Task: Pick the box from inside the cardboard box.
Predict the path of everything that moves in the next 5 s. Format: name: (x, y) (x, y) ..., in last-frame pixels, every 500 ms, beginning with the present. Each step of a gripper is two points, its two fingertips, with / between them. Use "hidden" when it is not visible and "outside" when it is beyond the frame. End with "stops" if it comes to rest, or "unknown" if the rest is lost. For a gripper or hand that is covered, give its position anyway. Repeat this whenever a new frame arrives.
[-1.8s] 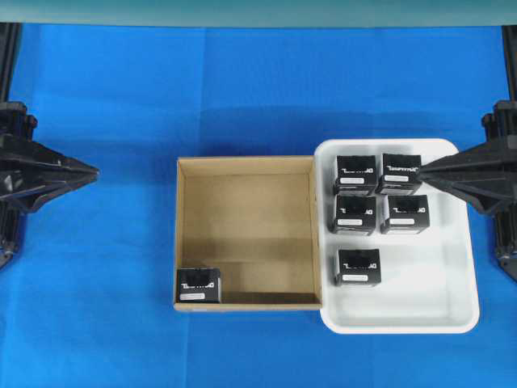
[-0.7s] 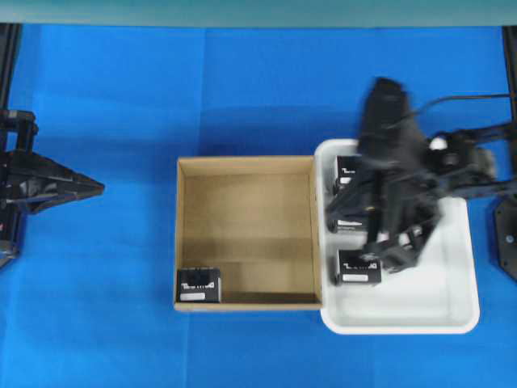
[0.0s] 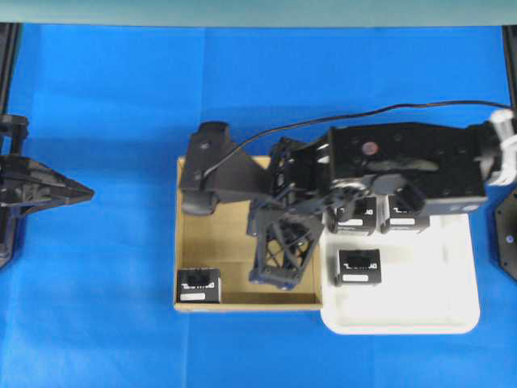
small black box with white label: (199, 285) (199, 285) (199, 285) (199, 285) (199, 285) (199, 285) (199, 285) (199, 285) (206, 278) (214, 256) (220, 237)
robot's left gripper: (75, 189)/(75, 189) (60, 189)/(60, 189) (59, 189)/(59, 189) (59, 189)/(59, 189) (59, 191)/(59, 191) (58, 192)/(58, 192) stops
robot's right gripper: (257, 235)/(257, 235) (245, 244)/(246, 239) (219, 267)/(235, 214) (202, 292)/(219, 242) (183, 294)/(201, 244) (182, 300)/(200, 251) (185, 301)/(202, 252) (187, 298)/(204, 249) (196, 285)/(214, 237) (204, 262)/(223, 216) (212, 241)/(233, 197)

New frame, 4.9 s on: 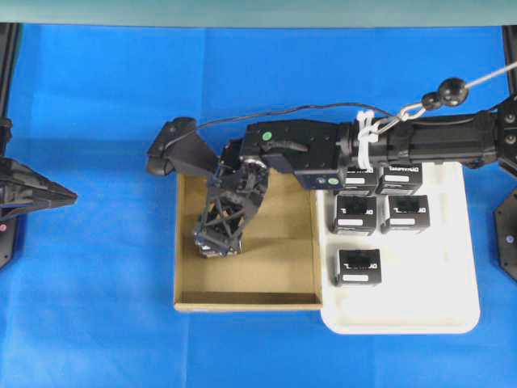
small black box with white label: (220, 238) (222, 232) (223, 226) stops
robot's right gripper: (212, 244)/(232, 200) (213, 236)/(235, 193) (209, 231)/(232, 188) (205, 218)/(223, 167) (226, 214)/(222, 151) (218, 201)/(213, 136) (217, 233)/(210, 175) (223, 246)/(215, 192) (224, 248)/(215, 196) (225, 255)/(215, 204) (223, 250)/(216, 215)

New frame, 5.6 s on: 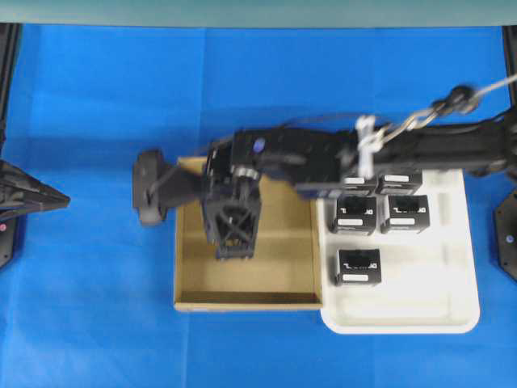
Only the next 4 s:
small black box with white label: (225, 220) (261, 183) (318, 174) (386, 203) (401, 235) (417, 267) (412, 268) stops
robot's right gripper: (220, 239)/(216, 206) (253, 206)/(253, 168) (316, 190)/(318, 146) (406, 234)/(408, 188) (436, 281)/(436, 241) (420, 292)/(420, 257) (409, 286)/(409, 253) (406, 295)/(407, 243) (411, 288)/(412, 233)

